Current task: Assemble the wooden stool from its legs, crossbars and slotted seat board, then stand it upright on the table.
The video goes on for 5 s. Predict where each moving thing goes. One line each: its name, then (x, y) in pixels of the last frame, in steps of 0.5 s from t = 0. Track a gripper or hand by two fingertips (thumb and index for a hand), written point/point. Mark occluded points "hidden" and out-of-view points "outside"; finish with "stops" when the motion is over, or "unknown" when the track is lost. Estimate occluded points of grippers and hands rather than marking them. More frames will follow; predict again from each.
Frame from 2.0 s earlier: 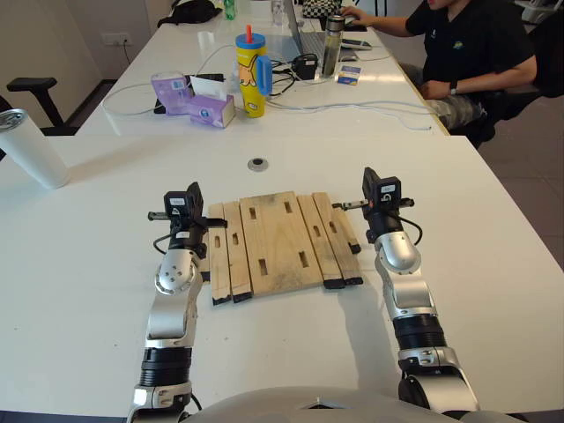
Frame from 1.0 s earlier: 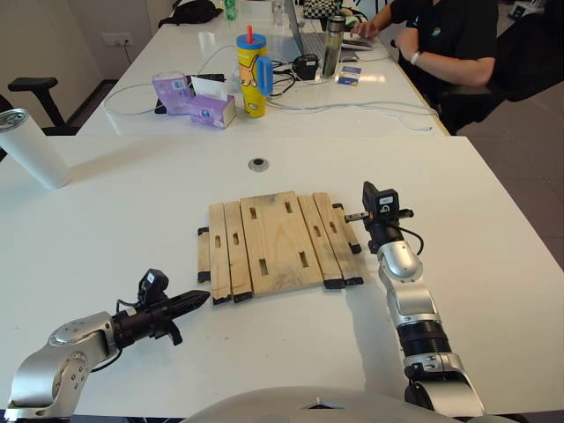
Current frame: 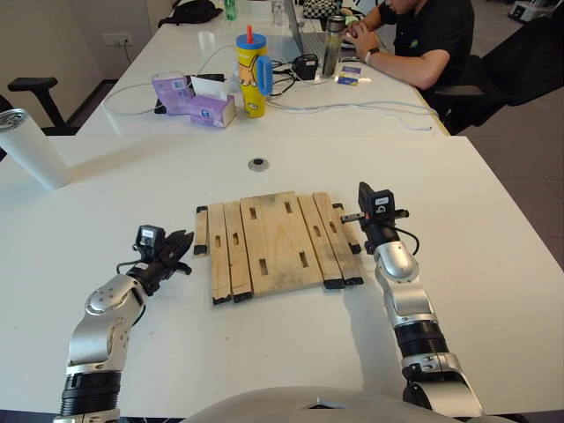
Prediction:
short wooden crossbar with black ends: (201, 231) (201, 231) (200, 231) (189, 227) (211, 175) (274, 181) (290, 196) (299, 190) (319, 196) (334, 205) (339, 206)
slotted wooden leg: (337, 238) (337, 238) (337, 238) (337, 238) (337, 238) (337, 238) (337, 238) (337, 238) (337, 238) (337, 238) (348, 234)
left gripper: (185, 230)/(194, 233) (189, 241)/(208, 248) (189, 245)/(208, 249) (178, 241)/(189, 242) (198, 197)/(211, 200) (251, 202)/(264, 211) (266, 214)/(277, 225) (256, 210)/(272, 223) (216, 200)/(235, 207) (191, 195)/(209, 197) (191, 196)/(210, 198)
right gripper: (360, 183)/(364, 182) (360, 183)/(363, 182) (358, 183)/(361, 182) (354, 182)/(359, 181) (297, 187)/(306, 185) (280, 182)/(285, 185) (290, 167)/(295, 174) (301, 164)/(308, 170) (320, 173)/(329, 174) (333, 183)/(344, 182) (336, 186)/(348, 184)

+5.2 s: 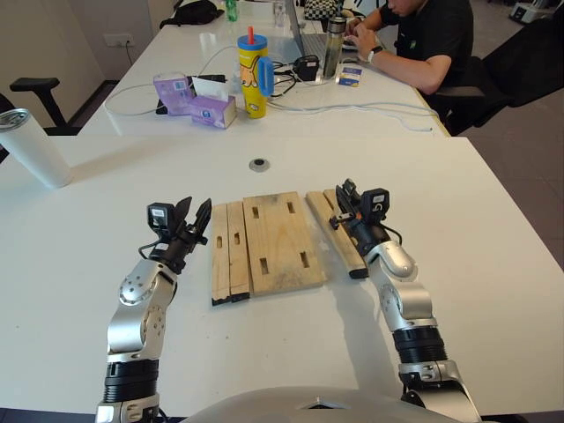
short wooden crossbar with black ends: (342, 204) (341, 204) (340, 204) (341, 205) (341, 206) (339, 205) (339, 205) (341, 189) (343, 173) (338, 164) (305, 182)
slotted wooden leg: (336, 234) (336, 233) (337, 233) (338, 233) (339, 233) (337, 233) (337, 233) (337, 213) (336, 194) (327, 181) (283, 190)
slotted wooden leg: (354, 231) (355, 231) (356, 230) (357, 230) (357, 230) (356, 230) (356, 230) (359, 229) (361, 227) stops
left gripper: (191, 197)/(211, 198) (192, 195)/(212, 197) (193, 194)/(213, 196) (194, 194)/(214, 197) (194, 195)/(214, 198) (193, 197)/(212, 198) (193, 199)/(211, 202) (195, 196)/(212, 197) (196, 193)/(213, 192) (202, 188)/(218, 185) (228, 177)/(237, 170)
right gripper: (337, 186)/(350, 183) (338, 131)/(356, 124) (340, 75)/(362, 65) (337, 94)/(357, 86) (341, 155)/(356, 149) (360, 204)/(375, 196) (327, 239)/(348, 219) (328, 222)/(349, 206) (329, 205)/(350, 193) (323, 194)/(343, 184) (287, 208)/(307, 194)

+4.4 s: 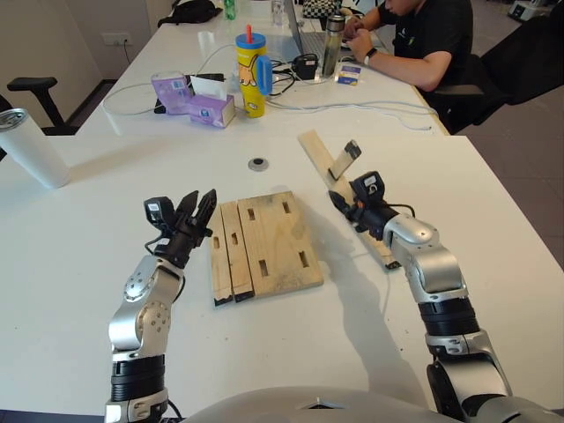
slotted wooden seat board: (279, 242) (279, 242) (279, 242) (279, 242) (279, 242) (279, 242) (277, 223) (279, 211) stops
short wooden crossbar with black ends: (345, 160) (312, 179) (291, 190) (289, 193) (271, 180) (224, 162) (226, 168) (229, 180) (236, 186) (248, 188) (260, 191)
slotted wooden leg: (336, 179) (292, 188) (264, 195) (260, 198) (248, 194) (204, 183) (203, 186) (202, 195) (206, 197) (214, 194) (222, 190)
left gripper: (197, 190)/(214, 189) (223, 179)/(233, 173) (234, 171)/(240, 162) (226, 167)/(231, 159) (208, 167)/(212, 159) (163, 165)/(165, 156) (164, 166)/(167, 157) (167, 173)/(171, 165) (173, 173)/(179, 166) (184, 169)/(193, 162) (193, 160)/(206, 155)
right gripper: (330, 191)/(351, 182) (294, 206)/(314, 192) (273, 215)/(292, 200) (271, 219)/(291, 203) (271, 228)/(284, 199) (306, 301)/(304, 271) (281, 265)/(288, 241) (274, 251)/(285, 230) stops

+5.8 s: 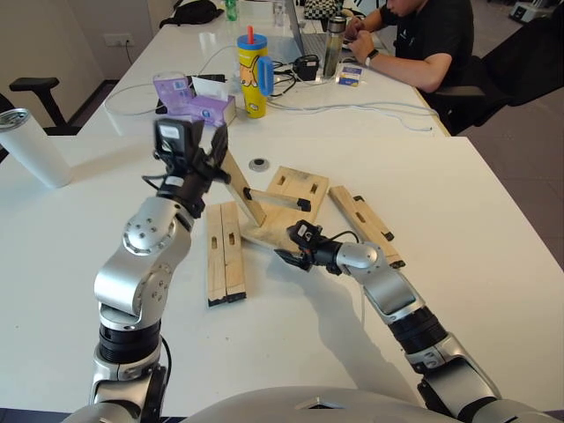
slotted wooden seat board: (285, 210) (291, 205) (296, 201) stops
short wooden crossbar with black ends: (278, 199) (283, 193) (289, 187) stops
slotted wooden leg: (215, 254) (215, 253) (216, 252) (205, 249) (186, 246) (185, 241) (175, 150) (231, 128) (254, 148) (291, 134) (335, 110)
slotted wooden leg: (238, 182) (244, 177) (250, 173) stops
left gripper: (201, 122)/(225, 124) (201, 174)/(225, 177) (202, 227)/(225, 230) (192, 247)/(216, 249) (175, 245)/(200, 245) (173, 247)/(194, 248) (157, 169)/(186, 173) (208, 145)/(238, 158) (231, 158)/(256, 176) (231, 170)/(253, 186) (227, 181)/(248, 193)
right gripper: (274, 250)/(287, 229) (275, 240)/(290, 220) (276, 230)/(292, 212) (276, 225)/(293, 207) (275, 223)/(293, 204) (271, 215)/(290, 195) (256, 157)/(265, 161) (264, 98)/(272, 115) (276, 87)/(284, 102) (320, 74)/(328, 88) (371, 58)/(379, 72)

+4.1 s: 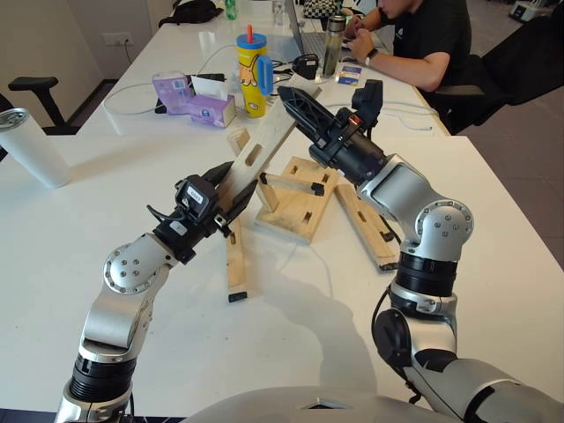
slotted wooden seat board: (298, 199) (298, 199) (298, 199) (299, 199) (303, 200) (308, 200) (306, 200) (312, 199) (310, 200) (307, 201) (298, 199)
short wooden crossbar with black ends: (292, 184) (292, 184) (292, 184) (294, 185) (305, 187) (316, 189) (314, 189) (328, 187) (328, 187) (326, 189) (318, 185)
slotted wooden leg: (256, 152) (300, 129) (344, 105) (379, 94) (378, 133) (378, 171) (380, 180) (381, 175) (372, 172) (366, 177) (356, 172)
slotted wooden leg: (253, 171) (253, 171) (253, 171) (255, 172) (264, 176) (274, 181) (273, 181) (288, 185) (287, 187) (287, 189) (281, 186)
left gripper: (234, 161)/(257, 180) (230, 172)/(252, 187) (226, 183)/(247, 194) (226, 189)/(246, 199) (238, 181)/(258, 195) (251, 172)/(270, 190) (237, 172)/(258, 187) (236, 169)/(257, 184) (241, 166)/(264, 181) (246, 167)/(268, 181) (247, 167)/(269, 181)
right gripper: (279, 87)/(286, 100) (330, 71)/(338, 85) (382, 55)/(390, 69) (421, 50)/(429, 64) (412, 90)/(421, 101) (403, 130)/(412, 138) (408, 145)/(420, 153) (404, 137)/(420, 147) (386, 132)/(406, 139) (376, 144)/(398, 151) (349, 171)/(372, 167)
human hand on the right: (356, 34)/(345, 44) (357, 34)/(346, 43) (358, 34)/(348, 42) (358, 33)/(349, 41) (356, 33)/(347, 39) (354, 32)/(345, 38) (352, 34)/(343, 41) (358, 34)/(350, 42) (366, 33)/(361, 41) (377, 32)/(375, 40) (374, 32)/(371, 40)

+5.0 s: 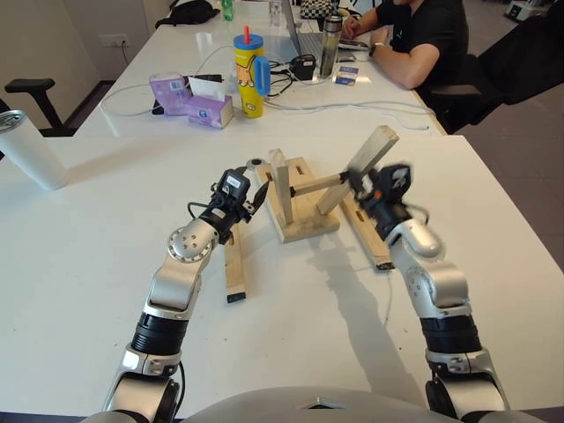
slotted wooden seat board: (298, 199) (297, 200) (296, 201) (288, 204) (281, 219) (278, 223) (285, 230) (295, 239) (279, 257) stops
short wooden crossbar with black ends: (318, 185) (321, 185) (323, 185) (311, 189) (294, 211) (289, 217) (280, 219) (270, 220) (231, 208) stops
slotted wooden leg: (356, 172) (357, 169) (357, 167) (345, 171) (336, 197) (334, 204) (319, 219) (301, 237) (208, 233) stops
slotted wooden leg: (234, 251) (234, 251) (234, 251) (232, 252) (234, 251) (232, 251) (231, 251) (231, 251) (195, 242) stops
slotted wooden leg: (281, 186) (286, 189) (291, 192) (277, 196) (252, 214) (246, 218) (244, 207) (242, 193) (240, 176) stops
short wooden crossbar with black ends: (375, 218) (375, 218) (375, 218) (373, 216) (375, 217) hidden hidden hidden (391, 219) hidden (392, 220)
left gripper: (247, 167)/(269, 181) (243, 165)/(266, 178) (240, 162)/(263, 176) (240, 161)/(262, 177) (225, 175)/(246, 180) (199, 194)/(219, 200) (214, 205)/(229, 219) (241, 214)/(249, 235) (241, 198)/(248, 218) (225, 207)/(234, 228) (210, 236)/(217, 258)
right gripper: (349, 171)/(372, 167) outside outside (338, 132)/(351, 129) (324, 155)/(337, 155) (302, 162)/(316, 154) (284, 182)/(294, 168) (266, 205)/(273, 188) (237, 211)/(246, 191) (282, 207)/(289, 191) (301, 216)/(310, 202)
human hand on the right: (374, 32)/(371, 40) (376, 32)/(373, 40) (378, 33)/(374, 41) (374, 32)/(371, 40) (378, 33)/(374, 41) (375, 32)/(372, 40) (376, 32)/(373, 40) (378, 33)/(375, 41) (379, 34)/(375, 41) (379, 30)/(376, 38) (389, 23)/(382, 31)

